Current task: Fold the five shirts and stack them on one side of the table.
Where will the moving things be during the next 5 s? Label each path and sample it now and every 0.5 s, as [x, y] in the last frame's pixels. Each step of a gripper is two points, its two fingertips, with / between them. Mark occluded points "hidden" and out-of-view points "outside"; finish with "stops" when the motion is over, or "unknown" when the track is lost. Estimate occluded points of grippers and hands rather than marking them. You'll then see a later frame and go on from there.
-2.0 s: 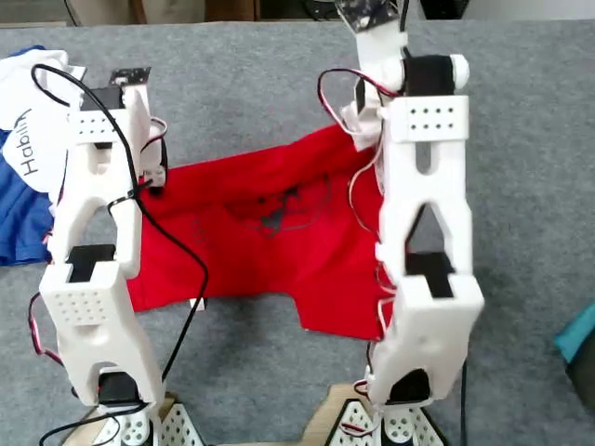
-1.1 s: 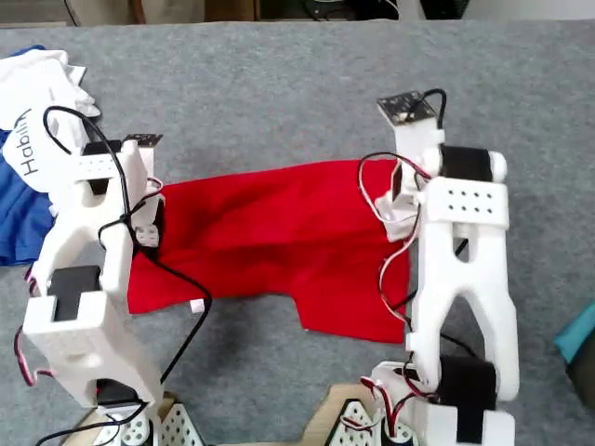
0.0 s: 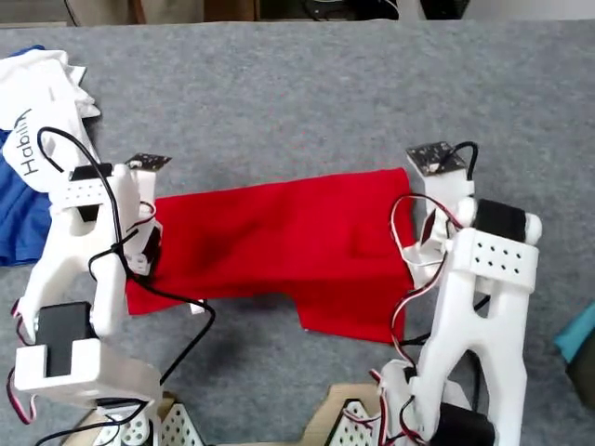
red shirt: [282, 248] [281, 250] [279, 251] [278, 252] [276, 251] [273, 245] stops
left gripper: [146, 285]/[152, 287] [145, 287]/[151, 289] [146, 268]/[152, 269] [148, 248]/[154, 248] [148, 228]/[155, 228] [142, 207]/[155, 207] [135, 188]/[154, 188] [133, 193]/[151, 193] [130, 216]/[148, 214] [141, 244]/[158, 242] [145, 256]/[162, 254]
right gripper: [416, 288]/[421, 286] [410, 303]/[416, 300] [391, 276]/[398, 274] [373, 249]/[379, 247] [360, 222]/[368, 220] [373, 194]/[384, 190] [373, 180]/[389, 174] [339, 216]/[355, 205] [323, 257]/[338, 242] [315, 272]/[331, 256] [318, 282]/[335, 264]

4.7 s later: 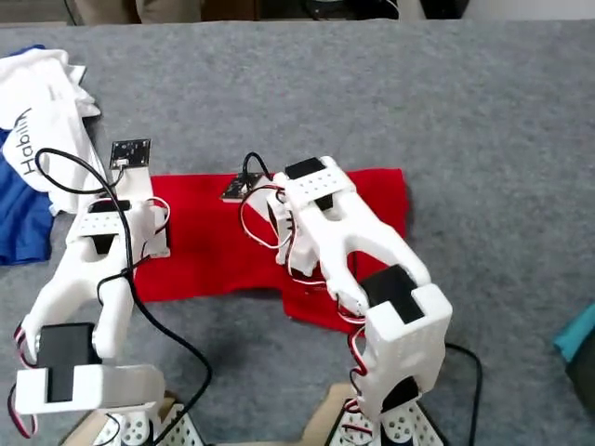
red shirt: [271, 241] [271, 241] [271, 241] [271, 241] [271, 240] [269, 238] [267, 236] [262, 232] [256, 228] stops
right gripper: [311, 278]/[328, 262] [323, 284]/[339, 265] [322, 303]/[337, 282] [327, 323]/[339, 300] [334, 322]/[339, 308] [333, 308]/[338, 297] [333, 293]/[336, 286] [329, 270]/[332, 265] [322, 246]/[324, 240] [315, 223]/[318, 216] [313, 205]/[317, 198]

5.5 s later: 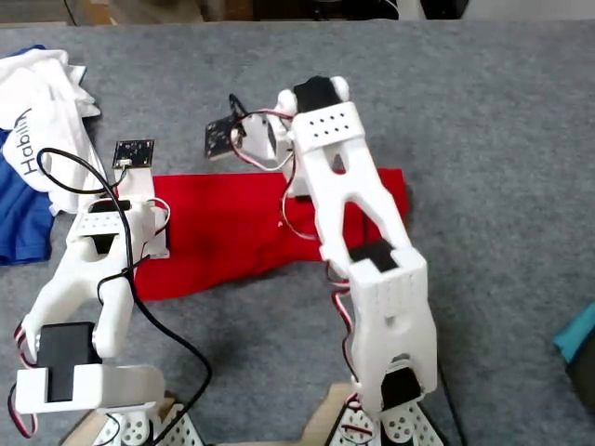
red shirt: [253, 226] [253, 226] [253, 226] [253, 226] [253, 226] [253, 226] [257, 225] [274, 223] [301, 219] [327, 216] [329, 218]
left gripper: [145, 256]/[162, 254] [144, 256]/[161, 255] [145, 256]/[162, 254] [131, 253]/[152, 250] [118, 250]/[142, 247] [116, 248]/[135, 246] [131, 236]/[140, 235] [179, 216]/[185, 216] [263, 207]/[269, 209] [347, 199]/[352, 202] [369, 206]/[385, 208]
right gripper: [309, 199]/[314, 182] [298, 228]/[304, 211] [300, 217]/[306, 202] [333, 216]/[338, 199] [365, 214]/[369, 197] [384, 214]/[388, 197] [419, 214]/[426, 198] [463, 215]/[473, 201] outside outside outside

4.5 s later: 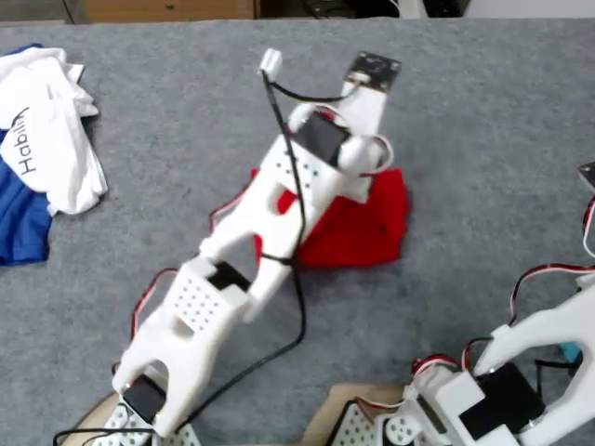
left gripper: [347, 199]/[352, 202] [369, 206]/[385, 208] [391, 214]/[417, 215] [324, 178]/[347, 179] [220, 172]/[236, 173] [194, 190]/[209, 190] [179, 184]/[194, 184] stops
right gripper: outside outside outside outside [428, 209]/[439, 197] [336, 183]/[350, 171] [323, 197]/[339, 185] [336, 199]/[348, 190] [342, 209]/[350, 203] [359, 219]/[366, 214] [377, 233]/[383, 229]

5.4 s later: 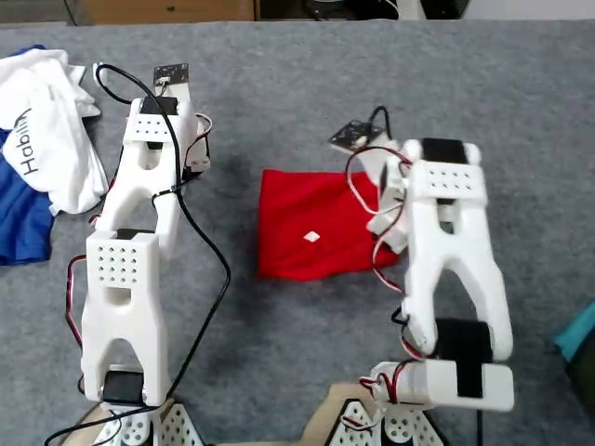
right gripper: [394, 256]/[400, 251] [372, 232]/[382, 224] [351, 209]/[363, 198] [346, 217]/[359, 206] [349, 208]/[356, 202] [337, 214]/[351, 203] [340, 226]/[354, 215] [343, 229]/[351, 222] [353, 218]/[359, 214] [367, 243]/[373, 239] [376, 268]/[381, 263]

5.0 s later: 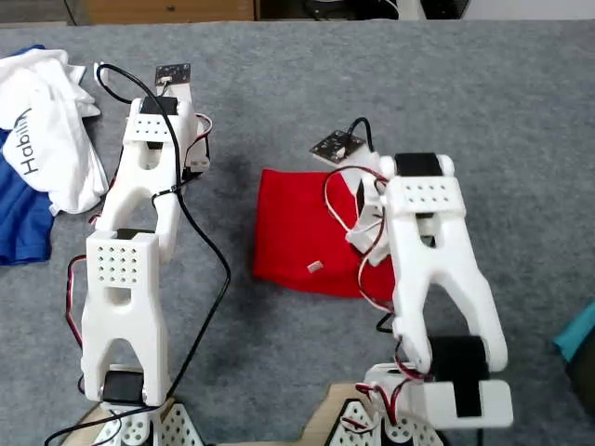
right gripper: [376, 268]/[381, 263] [371, 255]/[382, 246] [356, 247]/[369, 236] [354, 261]/[366, 252] [366, 280]/[374, 272] [376, 270]/[386, 262] [390, 274]/[404, 267] [399, 289]/[414, 287] [373, 264]/[386, 271] [355, 246]/[366, 255] [348, 242]/[355, 250]

